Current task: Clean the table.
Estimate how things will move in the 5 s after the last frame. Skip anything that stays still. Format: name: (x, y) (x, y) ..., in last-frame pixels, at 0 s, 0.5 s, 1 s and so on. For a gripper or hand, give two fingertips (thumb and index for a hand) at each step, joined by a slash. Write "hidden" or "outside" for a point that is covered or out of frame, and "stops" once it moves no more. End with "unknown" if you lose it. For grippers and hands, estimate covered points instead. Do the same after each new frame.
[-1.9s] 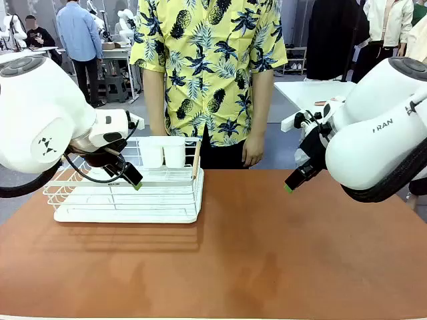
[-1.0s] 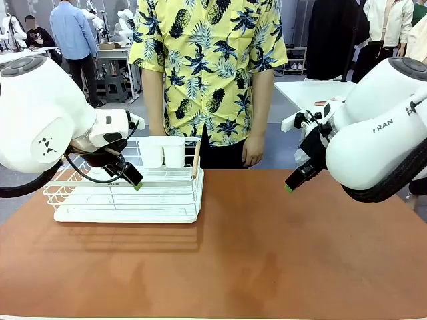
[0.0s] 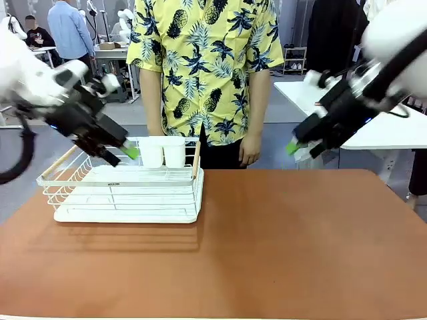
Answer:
pink lint roller: (333, 103) (333, 103) (333, 103) (333, 103) (333, 103) (333, 103) (333, 103) (334, 103) (348, 85) (275, 91) (209, 97)
hand on the left: (166, 153)/(161, 161) (167, 153)/(161, 161) (167, 153)/(161, 161) (167, 153)/(161, 161) (173, 155)/(168, 162) (190, 158)/(185, 165) (207, 162)/(202, 168) (248, 152)/(242, 157) (269, 143)/(264, 149) (281, 81)/(282, 89) (207, 93)/(204, 101)
hand on the right: (240, 160)/(242, 165) (241, 160)/(242, 165) (241, 159)/(242, 165) (241, 159)/(242, 165) (249, 150)/(252, 155) (272, 127)/(277, 130) (295, 104)/(303, 105) (311, 99)/(321, 101) (335, 81)/(336, 87) (286, 78)/(288, 83) (214, 77)/(211, 88)
robot's left gripper: (138, 160)/(120, 164) (41, 134)/(52, 159) outside outside outside stops
robot's right gripper: (311, 156)/(288, 152) (361, 136)/(356, 103) (417, 134)/(419, 95) outside outside stops

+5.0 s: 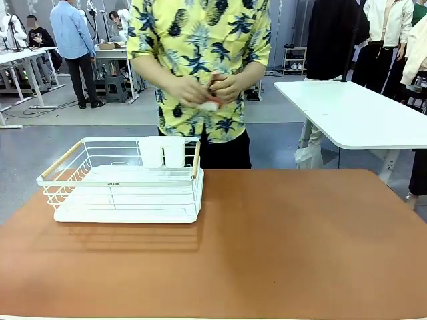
pink lint roller: (209, 97) (139, 101) (108, 111) (99, 115) (94, 113) (90, 115) (86, 115) (85, 117) stops
hand on the left: (207, 93)/(204, 101) (135, 97)/(133, 107) (103, 105)/(91, 110) (94, 109)/(80, 111) (88, 107)/(74, 110) (84, 110)/(68, 111) (81, 109)/(67, 112) (80, 111)/(66, 113) (80, 112)/(66, 114) stops
hand on the right: (214, 77)/(211, 88) (235, 156)/(236, 161) (253, 158)/(253, 163) (274, 158)/(273, 163) (264, 158)/(264, 163) (253, 160)/(253, 165) (255, 159)/(255, 165) (257, 160)/(257, 165) stops
robot's left gripper: outside outside outside outside outside (32, 85)/(25, 126) (52, 86)/(43, 125) (62, 95)/(52, 131) (67, 99)/(57, 134) (71, 107)/(64, 130) (71, 118)/(70, 120)

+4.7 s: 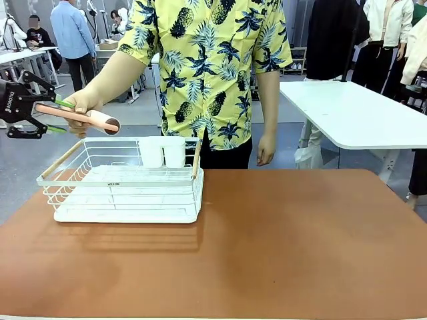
white wire dish rack: (125, 181) (125, 181) (125, 181) (125, 181) (125, 181) (128, 178) (133, 172) (197, 149) (245, 119) (241, 108) (216, 101)
hand on the left: (80, 113)/(67, 115) (81, 114)/(71, 117) (81, 116)/(75, 119) (82, 117)/(79, 121) (146, 151)/(139, 158) (87, 149)/(92, 160) (76, 147)/(83, 163) (148, 134)/(137, 147) (186, 114)/(174, 133) (187, 104)/(175, 123) (175, 96)/(162, 114)
hand on the right: (258, 161)/(258, 166) (258, 161)/(258, 166) (258, 161)/(258, 166) (258, 161)/(258, 167) (248, 163)/(248, 168) (222, 157)/(221, 165) (207, 156)/(211, 169) (254, 142)/(263, 151) (286, 110)/(295, 126) (283, 100)/(291, 116) (262, 94)/(270, 110)

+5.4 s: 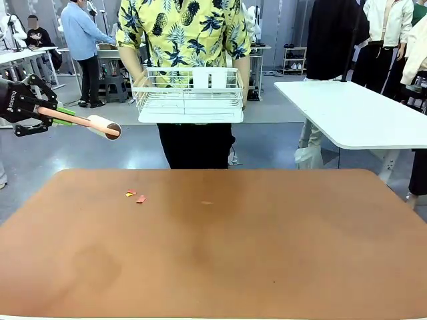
pink lint roller: (86, 123) (69, 135) (62, 140) (58, 145) (67, 151) (76, 157) (85, 163) (98, 171) (110, 178) (121, 181) (131, 183)
white wire dish rack: (189, 96) (197, 90) (206, 91) (213, 91) (213, 92) stops
hand on the left: (153, 89)/(142, 107) (160, 83)/(149, 99) (168, 84)/(156, 100) (174, 85)/(162, 100) stops
hand on the right: (235, 92)/(241, 109) (244, 85)/(250, 102) (250, 85)/(256, 101) (256, 85)/(261, 101) stops
robot's left gripper: (73, 115)/(71, 123) (60, 126)/(54, 131) (32, 115)/(23, 115) (58, 136)/(51, 135) (61, 137)/(54, 137) (62, 137)/(55, 137) (86, 155)/(80, 154) (101, 163)/(95, 163) (110, 169)/(104, 169) (115, 171)/(109, 172) (127, 172)/(122, 173)

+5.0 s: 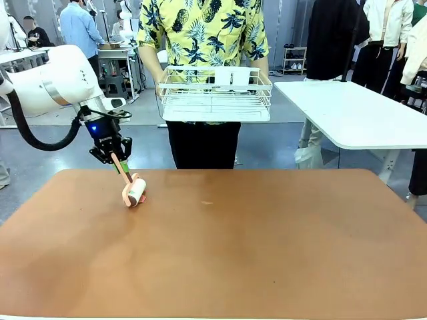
pink lint roller: (131, 183) (147, 184) (156, 184) (155, 178) (151, 169) (146, 160) (136, 157) (77, 148) (34, 151) (24, 156) (24, 157)
white wire dish rack: (216, 94) (218, 94) (219, 94) (217, 94) (214, 94) (211, 95) (209, 95) (207, 96) (204, 96) (203, 95) (200, 96)
larger red paper scrap: (141, 199) hidden (162, 189) (160, 183) (156, 175) (152, 166) (142, 163) (84, 156) (41, 161) (31, 167) (31, 167)
yellow paper scrap: hidden (168, 190) hidden hidden hidden hidden hidden hidden (50, 164) stops
hand on the left: (175, 87)/(163, 102) (176, 88)/(165, 102) (177, 88)/(165, 102) (176, 88)/(164, 103) (174, 89)/(162, 104) (172, 89)/(161, 105) (168, 90)/(157, 106) (166, 90)/(155, 106) (163, 90)/(153, 106) (161, 90)/(151, 106) (159, 89)/(148, 106)
hand on the right: (258, 87)/(263, 103) (259, 88)/(265, 103) (260, 88)/(266, 103) (258, 88)/(264, 104) (256, 88)/(262, 104) (254, 89)/(260, 105) (252, 89)/(258, 105) (250, 89)/(256, 105) (248, 89)/(254, 105) (246, 88)/(253, 104) (243, 89)/(250, 105)
robot's left gripper: (127, 172)/(122, 173) (142, 173)/(137, 174) (153, 173)/(148, 174) (156, 168)/(151, 170) (147, 150)/(141, 152) (140, 145)/(134, 147) (135, 144)/(129, 146) (70, 131)/(62, 132) (25, 138)/(16, 138) (22, 141)/(12, 141) (22, 142)/(13, 142)

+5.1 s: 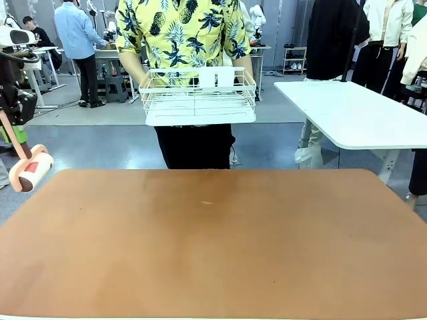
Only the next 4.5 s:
pink lint roller: (24, 157) (24, 157) (24, 157) (24, 157) (24, 157) (24, 157) (24, 157) (26, 156) (28, 155) (51, 137)
white wire dish rack: (199, 97) (202, 107) (207, 147) (203, 175) (204, 186) stops
hand on the left: (158, 89)/(147, 106) (161, 97)/(151, 115) (158, 129)/(148, 136) (155, 147)/(143, 158) (143, 154)/(131, 159) (160, 155)/(151, 160) (177, 155)/(171, 162) (167, 152)/(161, 159) (156, 149)/(151, 157) (159, 147)/(153, 155)
hand on the right: (242, 89)/(249, 105) (246, 96)/(254, 112) (262, 135)/(268, 145) (271, 158)/(280, 169) (271, 159)/(280, 171) (270, 157)/(276, 167) (269, 155)/(272, 162) (253, 148)/(256, 156) (236, 141)/(239, 149) (234, 141)/(237, 149)
robot's left gripper: (22, 142)/(13, 142) (22, 142)/(13, 142) (22, 142)/(13, 142) (22, 142)/(13, 142) (22, 142)/(13, 142) (22, 142)/(13, 142) (22, 142)/(13, 142) (22, 142)/(13, 142) (24, 141)/(14, 141) (48, 123)/(39, 126)

